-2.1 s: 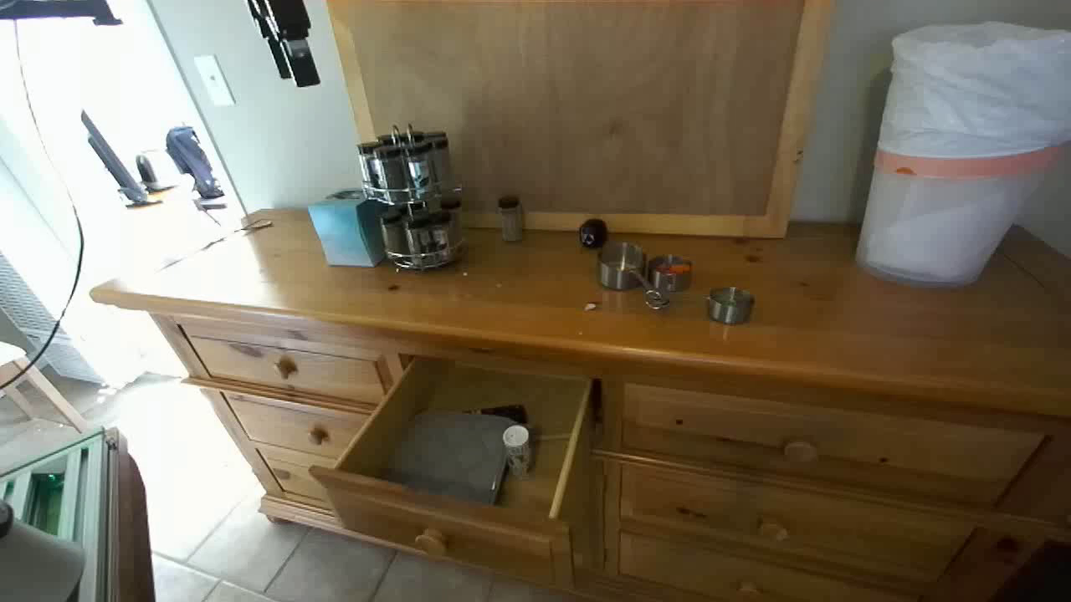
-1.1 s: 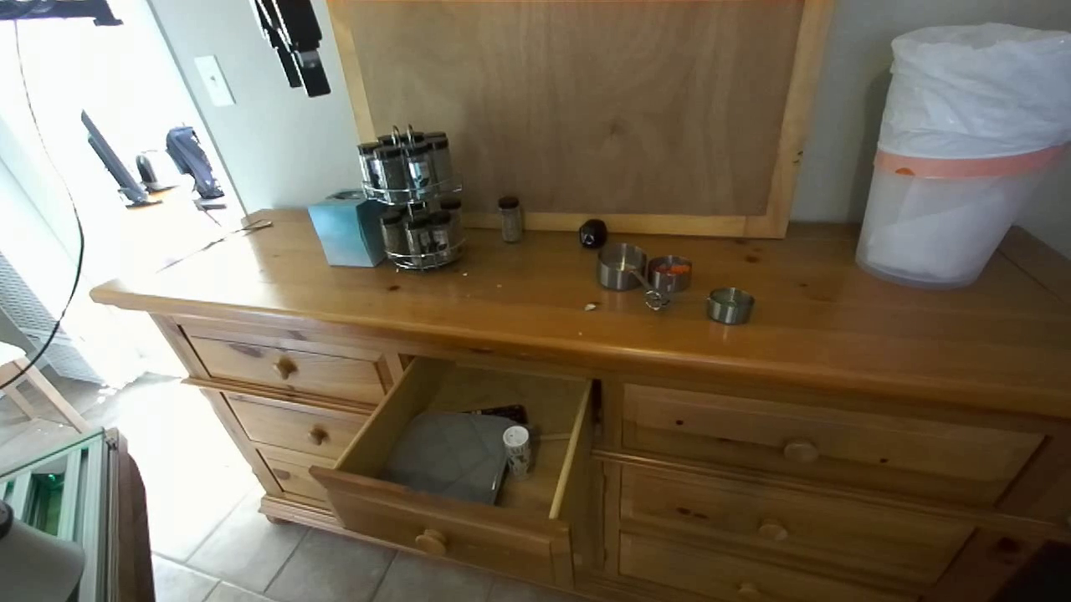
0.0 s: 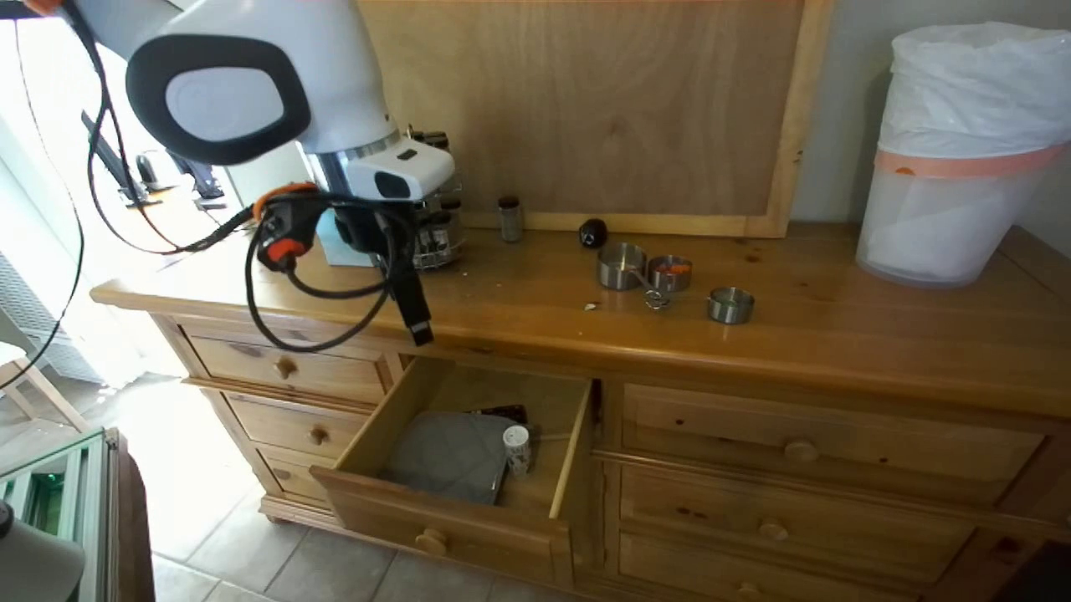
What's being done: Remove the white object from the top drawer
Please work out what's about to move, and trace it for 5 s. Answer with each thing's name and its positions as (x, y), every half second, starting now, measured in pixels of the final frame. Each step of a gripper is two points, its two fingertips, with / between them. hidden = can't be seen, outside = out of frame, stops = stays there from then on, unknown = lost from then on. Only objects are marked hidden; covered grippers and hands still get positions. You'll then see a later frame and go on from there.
gripper: (426, 338)/(411, 302) (431, 361)/(416, 322) (444, 378)/(428, 340) (463, 423)/(444, 384) (484, 450)/(458, 413) (505, 470)/(471, 436) (511, 471)/(476, 438) (507, 463)/(473, 431) (521, 471)/(488, 438) (534, 470)/(501, 438) (532, 460)/(516, 444)

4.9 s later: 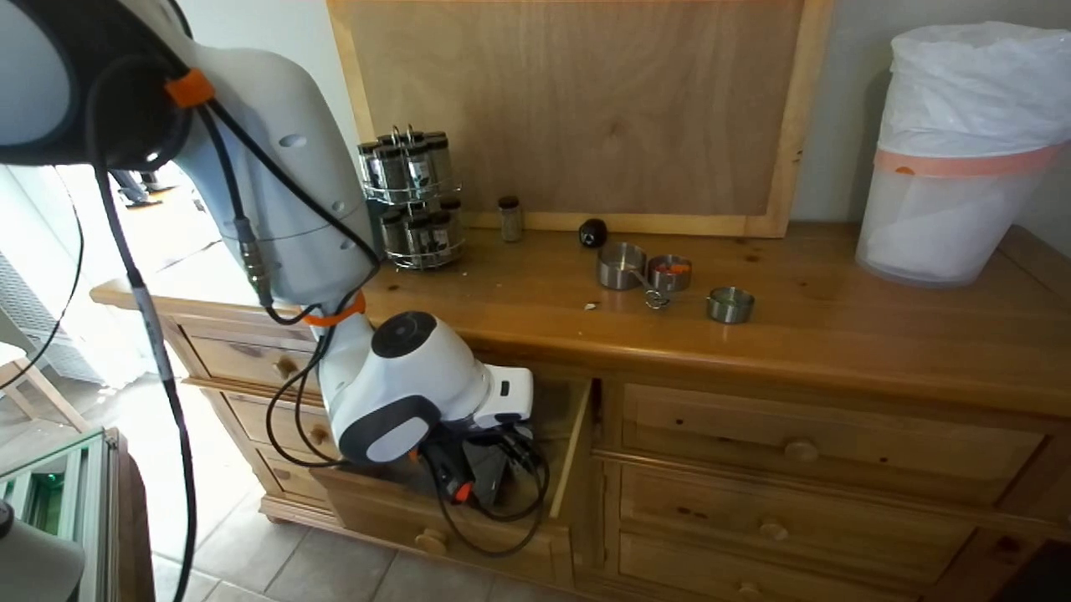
white cylindrical shaker: (517, 448) (522, 451) (519, 436) (502, 421) (495, 375) (526, 269) (539, 244) (536, 240) (529, 225) (531, 221) (541, 226)
gripper: (534, 463)/(512, 442) (533, 455)/(517, 441) (530, 438)/(512, 425) (511, 433)/(491, 420) (510, 371)/(488, 361) (546, 263)/(523, 255) (556, 244)/(534, 237) (557, 246)/(534, 239) (540, 219)/(517, 218) (547, 215)/(525, 216) (555, 222)/(534, 223)

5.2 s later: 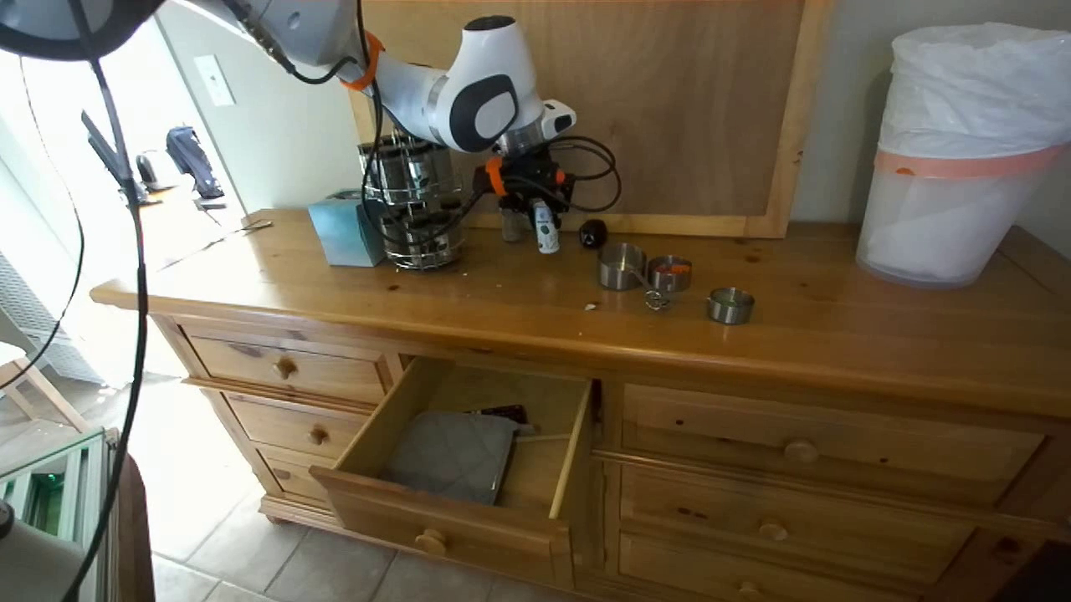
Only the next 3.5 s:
gripper: (558, 226)/(538, 226) (567, 224)/(548, 224) (570, 220)/(551, 220) (573, 218)/(548, 218) (577, 208)/(535, 209) (570, 209)/(526, 209) (556, 176)/(506, 169) (538, 121)/(483, 114)

